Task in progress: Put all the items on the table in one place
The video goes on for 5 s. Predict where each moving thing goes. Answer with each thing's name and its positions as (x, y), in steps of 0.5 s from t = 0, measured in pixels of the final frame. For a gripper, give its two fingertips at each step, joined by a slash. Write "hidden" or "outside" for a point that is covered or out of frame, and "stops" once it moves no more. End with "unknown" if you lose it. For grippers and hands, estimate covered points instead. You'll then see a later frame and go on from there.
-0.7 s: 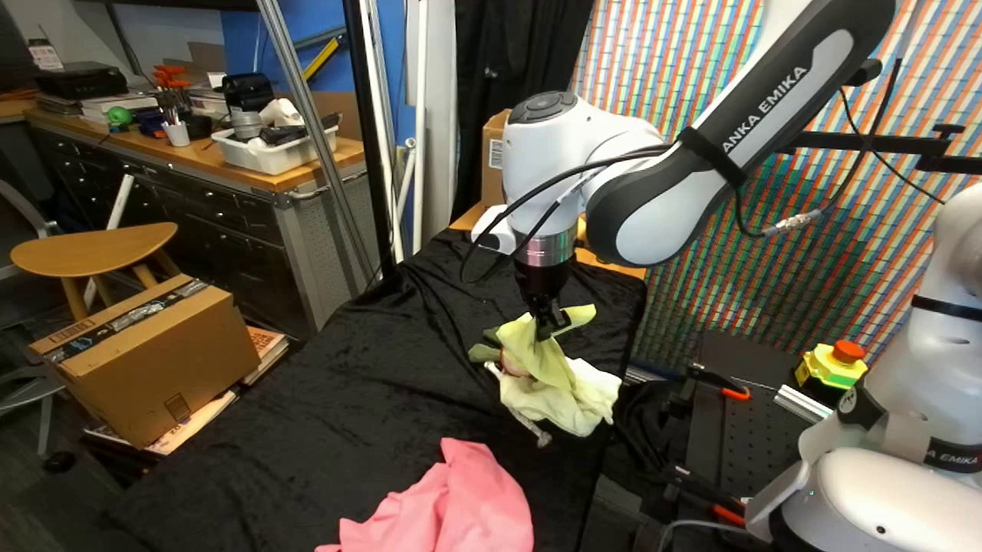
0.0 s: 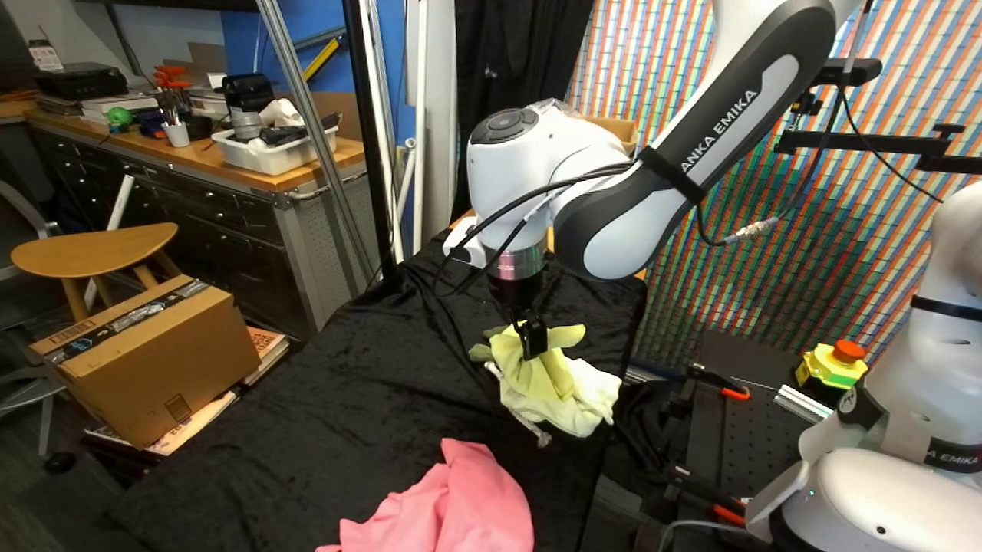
yellow cloth: (532, 366) (518, 375) (504, 383) (500, 385) hidden hidden hidden hidden hidden (499, 387) (493, 396)
pink cloth: (451, 511) (451, 511) (451, 511) (451, 511) (451, 511) (449, 511) (447, 511) (443, 509) (411, 490) (396, 467) (448, 427)
gripper: (508, 319)/(529, 354) (489, 315)/(513, 357) (462, 325)/(491, 371) (429, 396)/(462, 450) (414, 463)/(457, 514) (415, 486)/(463, 528) (421, 492)/(455, 519) (431, 502)/(436, 506) (427, 491)/(429, 494) (400, 394)/(402, 397) (448, 291)/(449, 294)

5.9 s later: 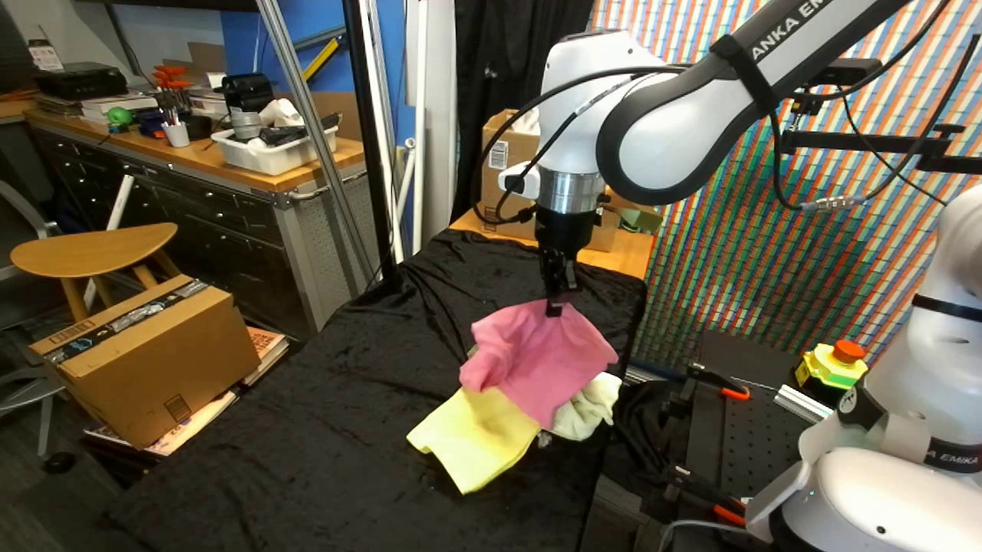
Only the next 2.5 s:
pink cloth: (539, 357) (532, 378) stops
gripper: (550, 310)/(551, 312) (551, 303)/(559, 325) (563, 279)/(572, 313) (606, 243)/(614, 272) (646, 221)/(661, 251) (656, 210)/(668, 240)

